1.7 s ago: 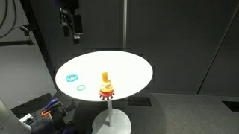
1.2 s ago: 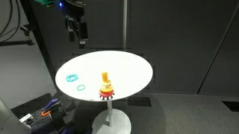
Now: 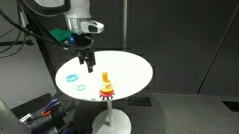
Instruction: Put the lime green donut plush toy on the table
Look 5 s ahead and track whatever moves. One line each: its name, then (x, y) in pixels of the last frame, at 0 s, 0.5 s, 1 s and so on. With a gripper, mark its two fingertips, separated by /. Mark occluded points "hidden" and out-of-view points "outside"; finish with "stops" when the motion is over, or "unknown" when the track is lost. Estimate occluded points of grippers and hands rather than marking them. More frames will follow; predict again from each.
lime green ring toy: (106, 83) (106, 83) (106, 83) (106, 83) (106, 83) (106, 83) (106, 83) (106, 82) (107, 82) (107, 80) (106, 75)
gripper: (90, 73)/(82, 65) (92, 77)/(85, 68) (98, 81)/(92, 72) (102, 82)/(95, 74) (103, 84)/(96, 76) (104, 86)/(98, 78) (105, 87)/(98, 79) (105, 87)/(99, 80) (105, 86)/(101, 81) (106, 84)/(102, 79) (105, 79)/(101, 74)

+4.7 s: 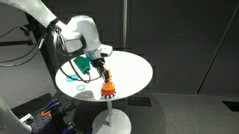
lime green ring toy: (108, 78) (106, 72) (103, 62) (96, 65) (92, 72) (92, 79) (94, 85) (94, 91) (94, 93) stops
gripper: (106, 82)/(102, 77) (105, 75)/(100, 70) (102, 65)/(98, 60) (94, 67)/(89, 62) (89, 75)/(85, 70) (91, 82)/(87, 77) (92, 88)/(88, 83) (92, 94)/(89, 89) (92, 97)/(89, 91) (93, 97)/(88, 88) (92, 94)/(86, 86)

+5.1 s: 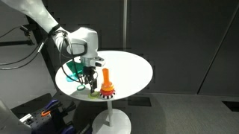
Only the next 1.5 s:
gripper: (92, 92)/(87, 85) (94, 82)/(88, 75) (93, 68)/(87, 63) (95, 55)/(88, 50)

